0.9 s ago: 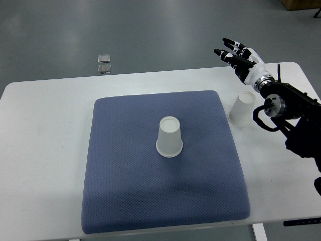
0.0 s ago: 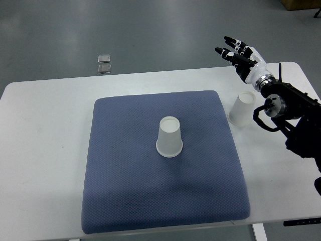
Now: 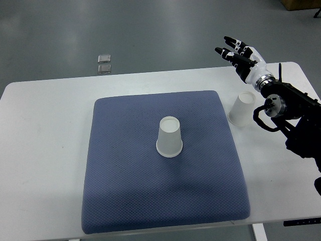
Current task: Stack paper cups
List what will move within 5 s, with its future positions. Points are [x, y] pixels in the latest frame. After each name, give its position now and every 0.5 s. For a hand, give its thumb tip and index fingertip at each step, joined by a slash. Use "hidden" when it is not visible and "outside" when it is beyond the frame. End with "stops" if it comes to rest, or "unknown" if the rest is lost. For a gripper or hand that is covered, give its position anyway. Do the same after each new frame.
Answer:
white paper cup: [242, 109] [242, 109] [242, 109] [242, 109] [242, 109] [242, 109] [242, 109] [242, 109] [242, 108] [222, 91] [197, 84]
five-fingered robot hand: [225, 57]/[215, 49] [226, 57]/[217, 48] [231, 58]/[219, 51] [218, 91]/[212, 69] [232, 112]/[219, 93] [240, 112]/[225, 95] [247, 112]/[232, 97] [251, 112]/[235, 98] [248, 111]/[235, 97] [230, 93]/[216, 79] [207, 86]/[189, 71]

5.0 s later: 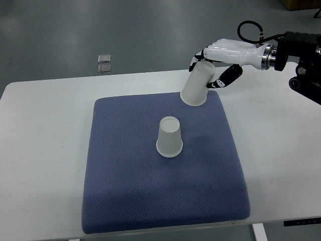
white paper cup: [197, 84] [183, 94] [174, 103] [171, 111] [170, 119] [170, 126] [169, 134] stops
five-fingered robot hand: [207, 86]/[190, 71] [194, 95]/[173, 81] [186, 104]/[164, 91] [182, 111]/[160, 99] [183, 114]/[160, 102] [185, 117]/[161, 105] [186, 120]/[161, 108] [194, 91]/[179, 70] [207, 77]/[196, 58] [222, 72]/[212, 62] [228, 70]/[219, 62]

